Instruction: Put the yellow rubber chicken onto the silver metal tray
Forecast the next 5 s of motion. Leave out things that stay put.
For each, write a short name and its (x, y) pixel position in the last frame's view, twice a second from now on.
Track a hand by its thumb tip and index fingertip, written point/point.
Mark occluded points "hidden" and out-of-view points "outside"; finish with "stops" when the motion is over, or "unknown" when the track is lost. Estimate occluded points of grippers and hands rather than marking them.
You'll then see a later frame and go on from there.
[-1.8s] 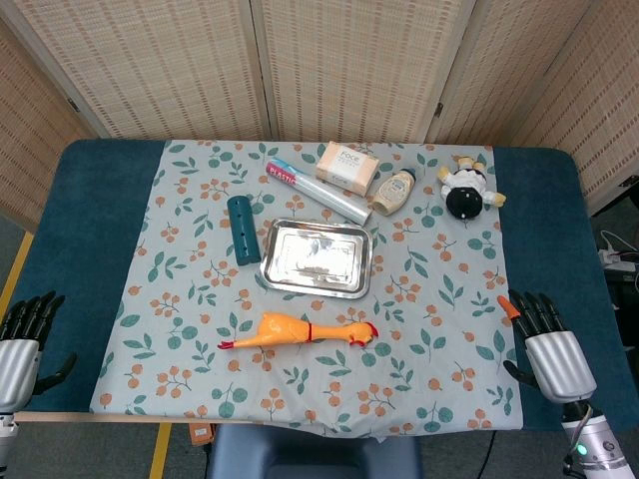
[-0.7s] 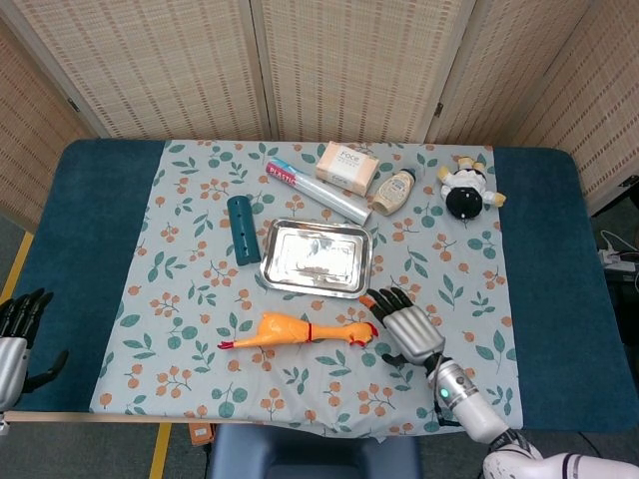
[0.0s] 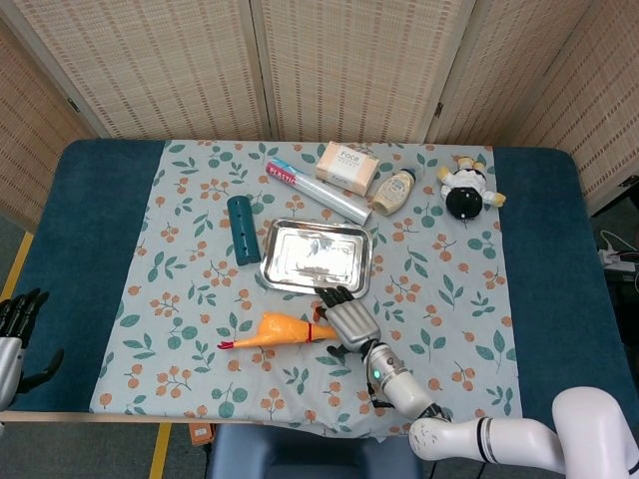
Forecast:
yellow rubber chicken: (299, 331) (300, 336) (295, 326) (286, 319) (268, 312) (257, 306) (254, 303) (256, 305) (252, 309) (252, 311) (256, 313)
left robot hand: (62, 350)/(49, 293) (62, 351)/(50, 294) (65, 349)/(55, 294) (121, 356)/(117, 297) (179, 346)/(181, 286) (212, 338)/(214, 276) (226, 330)/(226, 269) (221, 325)/(225, 260) (222, 323)/(225, 258) (230, 325)/(235, 273) (236, 329)/(245, 295)
right robot hand: (329, 348)/(316, 312) (335, 343)/(329, 325) (327, 334)/(323, 317) (321, 328)/(318, 311) (303, 324)/(302, 306) (290, 321)/(290, 305) (284, 322)/(287, 307) (287, 321)/(290, 307) (281, 325)/(284, 311) (280, 326)/(283, 311) (286, 323)/(289, 308)

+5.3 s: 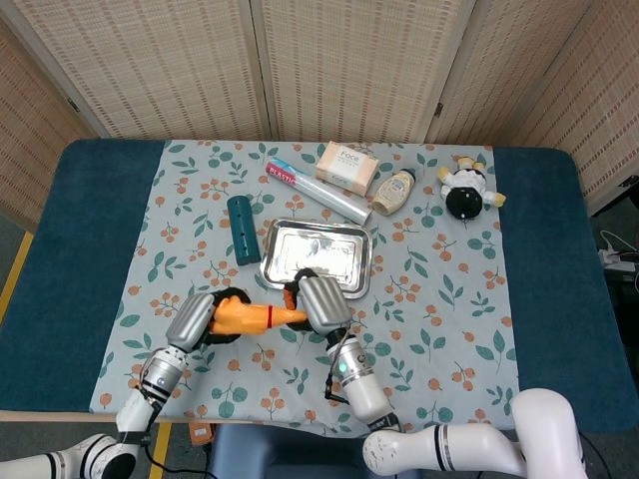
yellow rubber chicken: (259, 316) (272, 318) (272, 316) (272, 317) (277, 319) (293, 301) (318, 280) (330, 263) (323, 252) (327, 237) (318, 249)
left robot hand: (241, 332)/(249, 301) (256, 335)/(258, 276) (254, 330)/(263, 292) (253, 330)/(257, 304) (259, 341)/(263, 283) (229, 321)/(229, 259) (183, 298)/(178, 238) (159, 301)/(153, 241) (158, 300)/(153, 241) (162, 300)/(157, 242) (163, 302)/(159, 243)
right robot hand: (288, 323)/(291, 308) (292, 323)/(294, 309) (291, 323)/(293, 307) (291, 325)/(293, 308) (298, 324)/(300, 309) (314, 312)/(317, 295) (337, 293)/(342, 276) (350, 277)/(355, 260) (339, 269)/(345, 245) (329, 261)/(332, 211) (330, 260)/(330, 205)

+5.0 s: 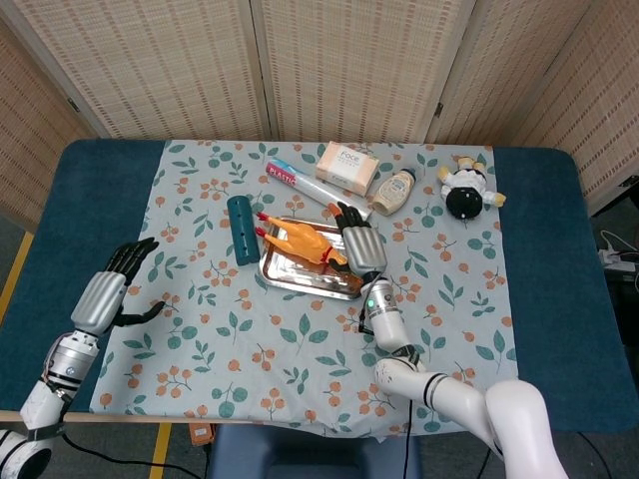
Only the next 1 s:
left robot hand: (163, 302)/(159, 243) (110, 334)/(107, 277) (57, 364)/(45, 304)
right robot hand: (330, 260)/(330, 205) (380, 300)/(371, 238) (512, 363)/(516, 298)

